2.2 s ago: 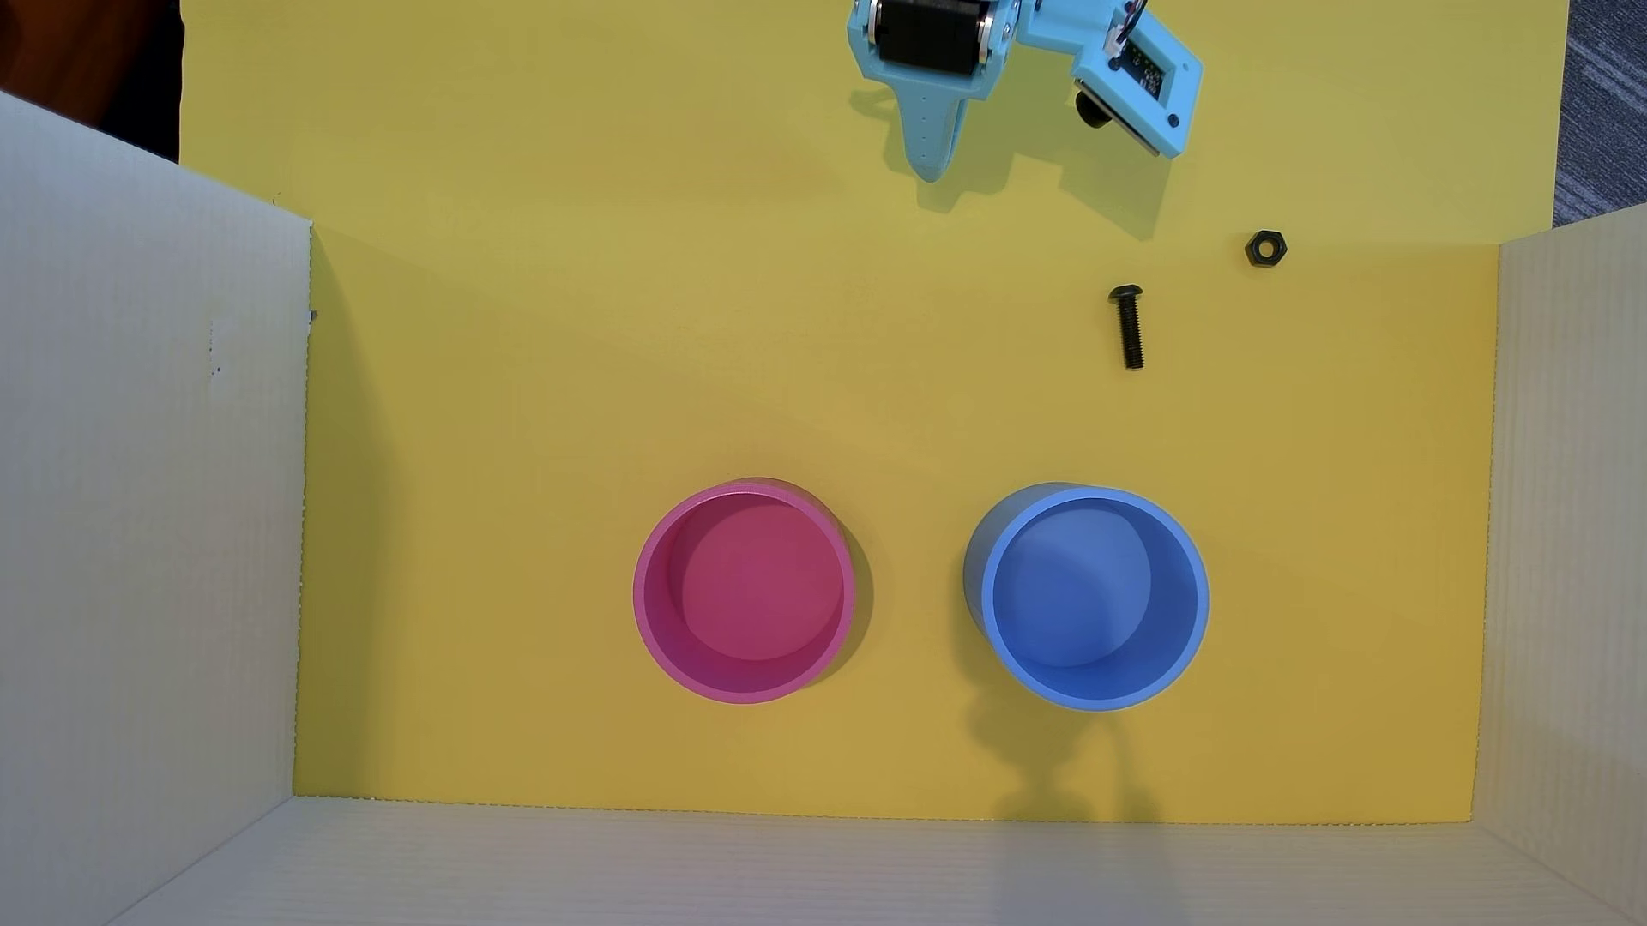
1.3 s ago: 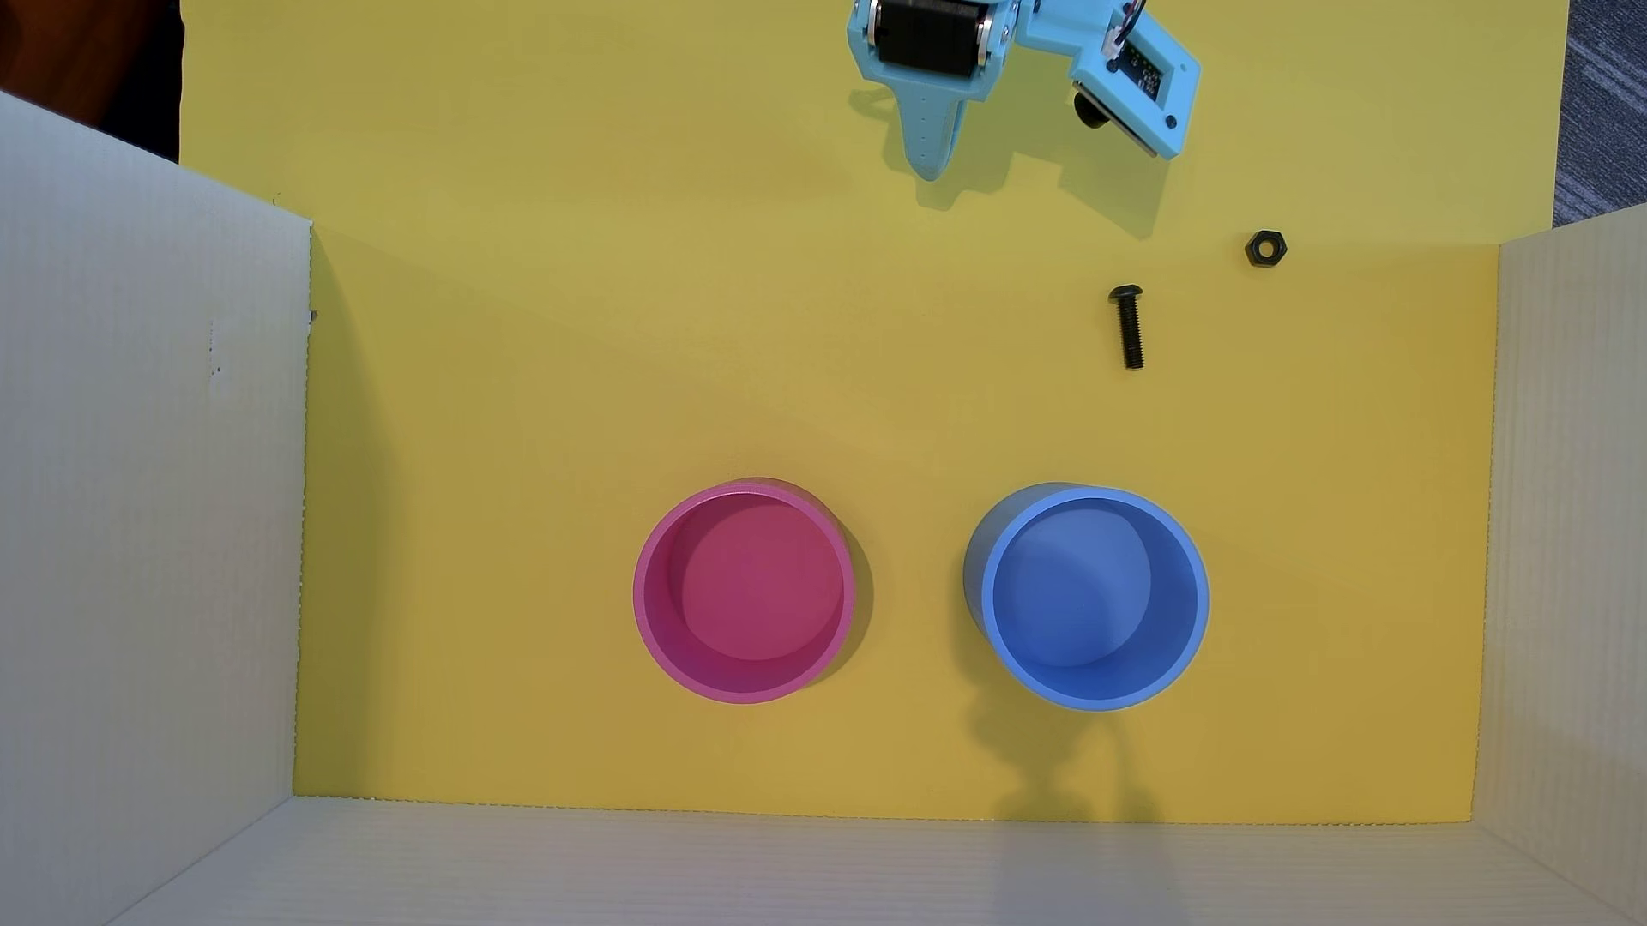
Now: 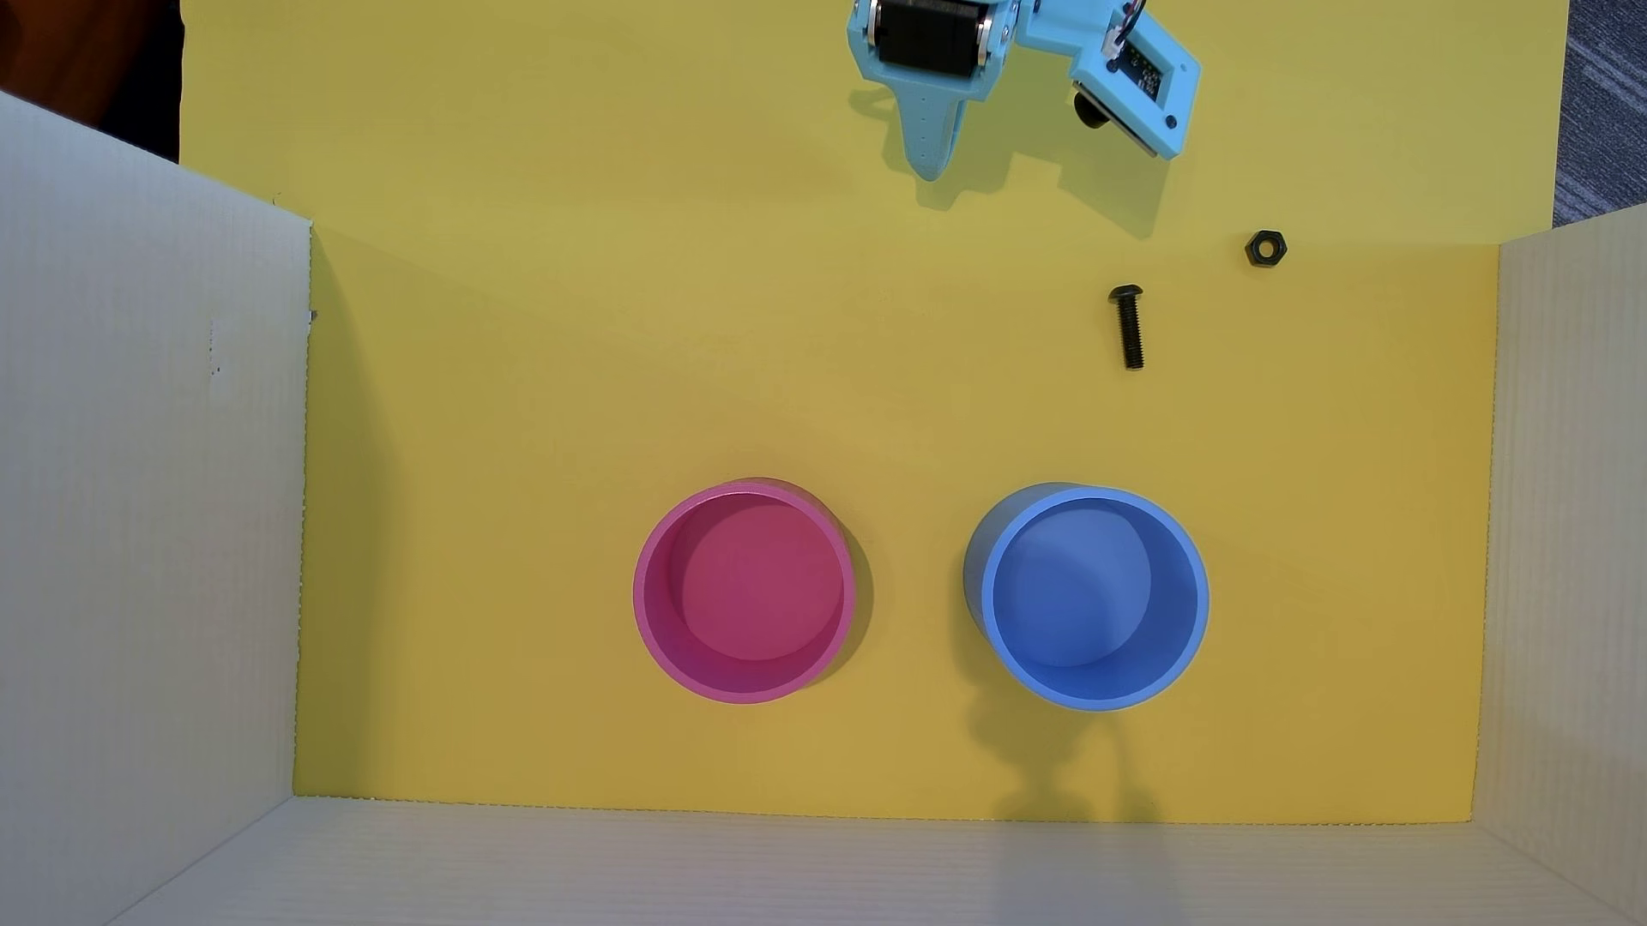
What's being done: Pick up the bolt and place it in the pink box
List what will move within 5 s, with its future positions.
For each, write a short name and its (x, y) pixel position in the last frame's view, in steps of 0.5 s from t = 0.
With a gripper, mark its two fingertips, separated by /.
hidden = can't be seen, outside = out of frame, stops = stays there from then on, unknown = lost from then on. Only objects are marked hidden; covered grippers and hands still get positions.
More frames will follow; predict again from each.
gripper: (928, 170)/(928, 170) (942, 170)/(942, 171) (978, 177)/(978, 178) (987, 243)/(987, 245) (1010, 305)/(1010, 306) (1048, 341)/(1048, 342) (1128, 295)/(1129, 296) (1118, 325)/(1147, 349) (1106, 296)/(1143, 321) (1084, 258)/(1120, 281) (1088, 265)/(1125, 287)

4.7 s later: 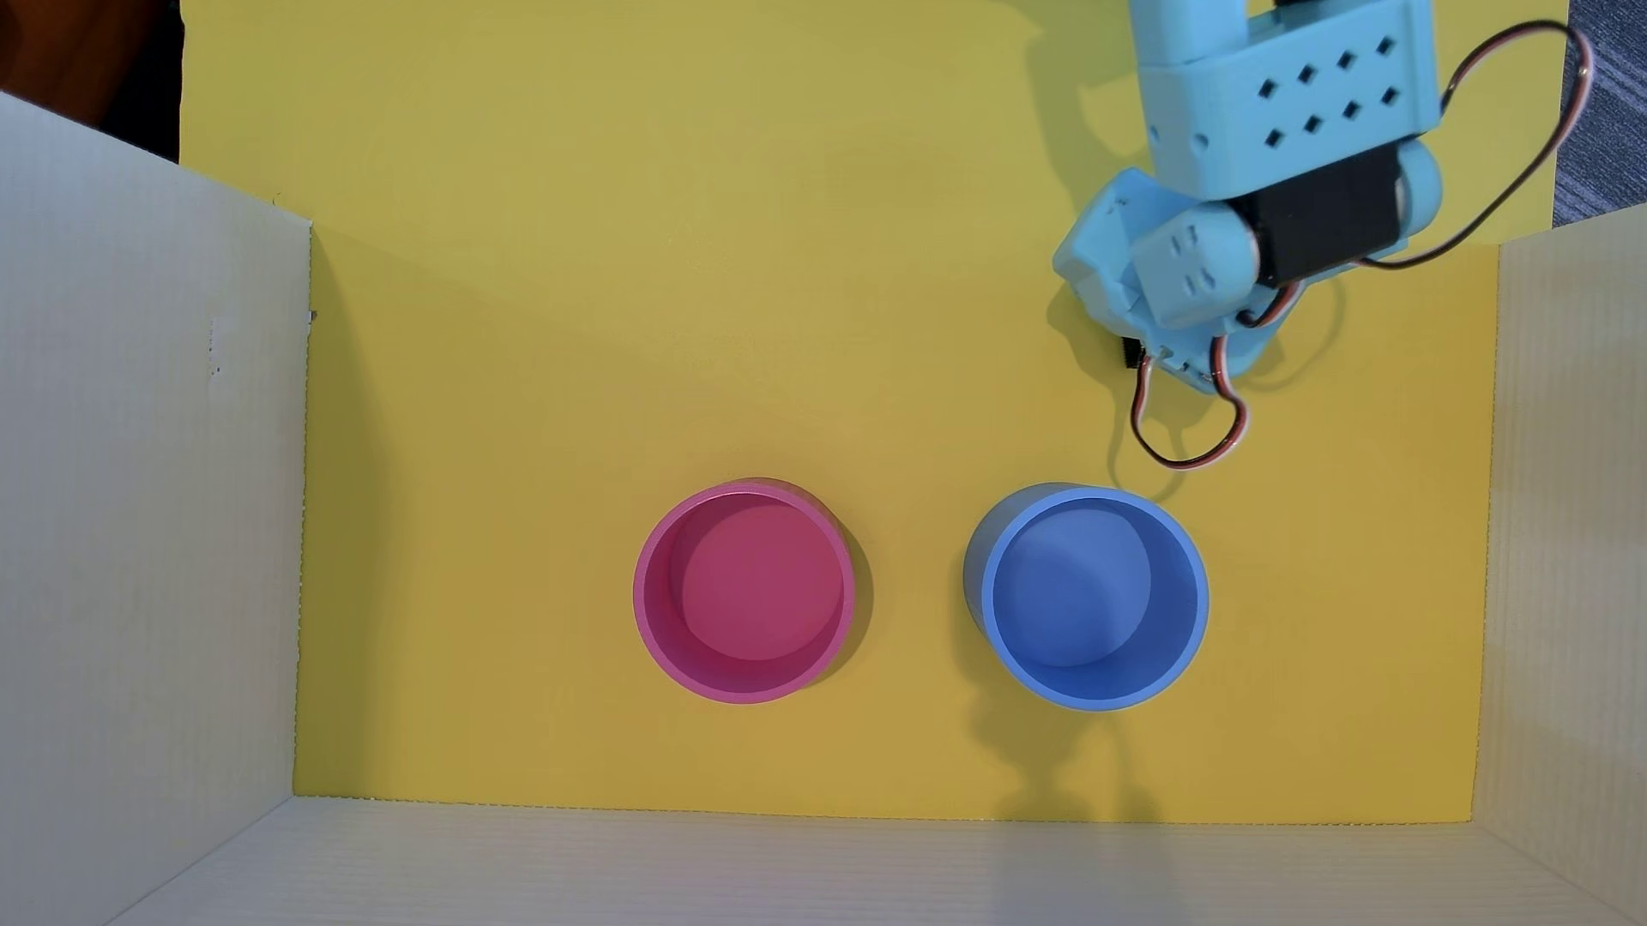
black bolt: (1127, 327) (1132, 335) (1137, 343) (1130, 376) (1105, 446) (1081, 517) hidden hidden hidden hidden (754, 514)
gripper: (1089, 270)/(1125, 292) (1100, 268)/(1136, 287) (1114, 286)/(1124, 291) (1124, 301)/(1135, 307) (1160, 336)/(1171, 343) (1104, 446)/(1114, 457) (838, 495)/(842, 509) (823, 541)/(824, 555) (795, 580)/(794, 594) (792, 576)/(787, 650) (901, 450)/(902, 452)

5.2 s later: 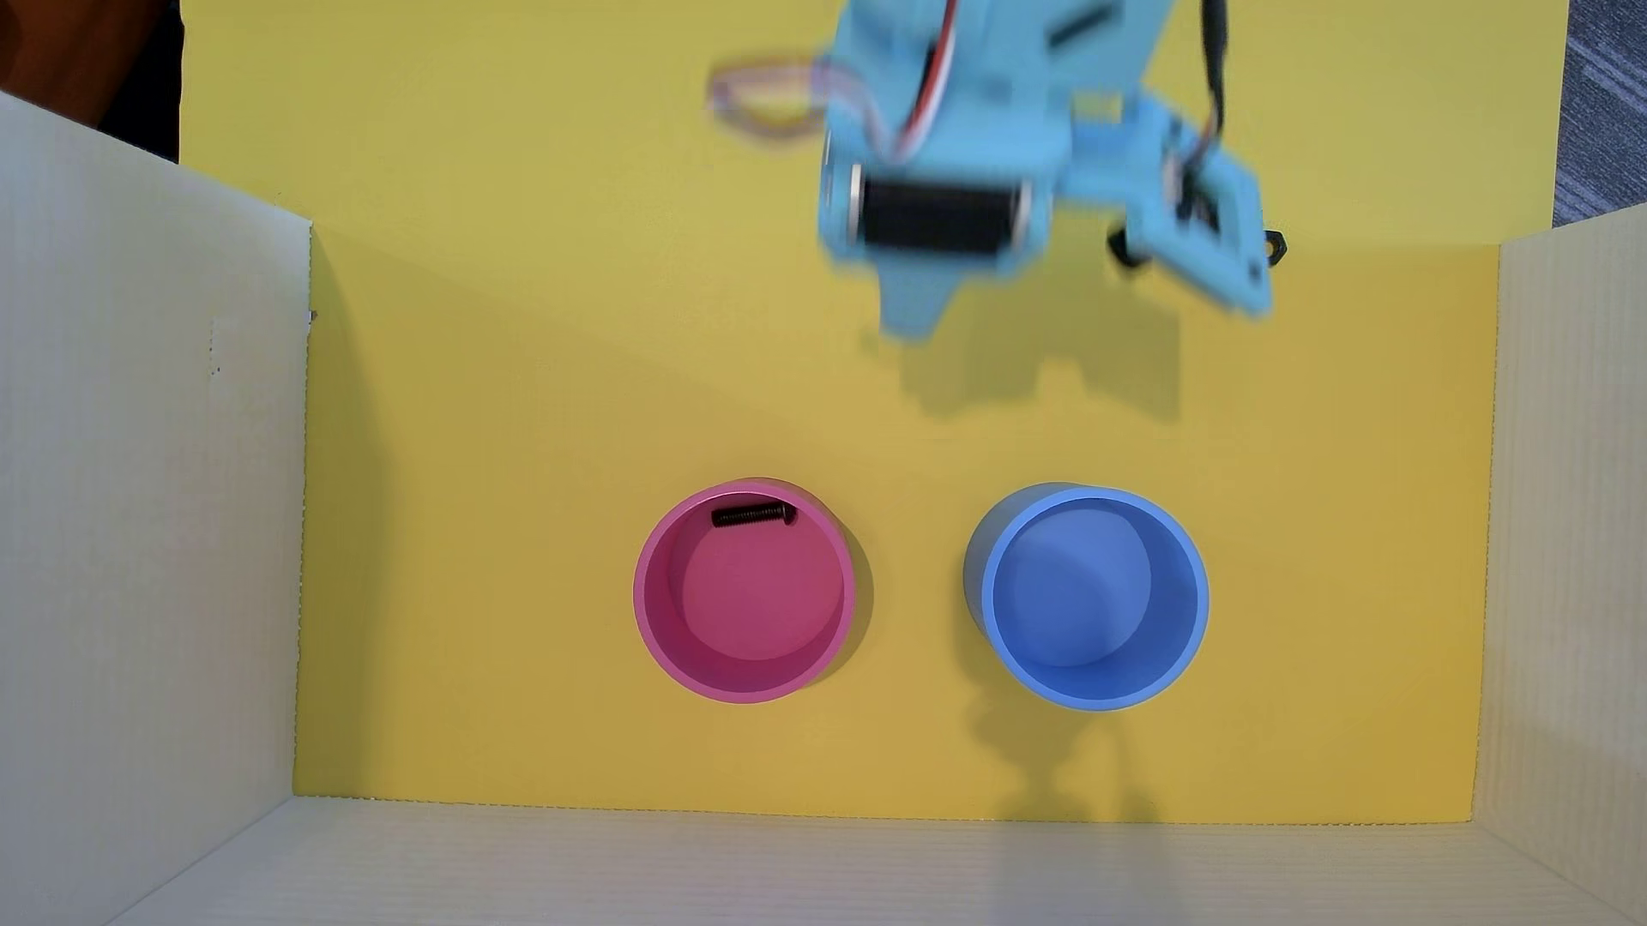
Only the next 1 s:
gripper: (909, 329)/(909, 331) (926, 182)/(925, 183) (913, 160)/(912, 161)

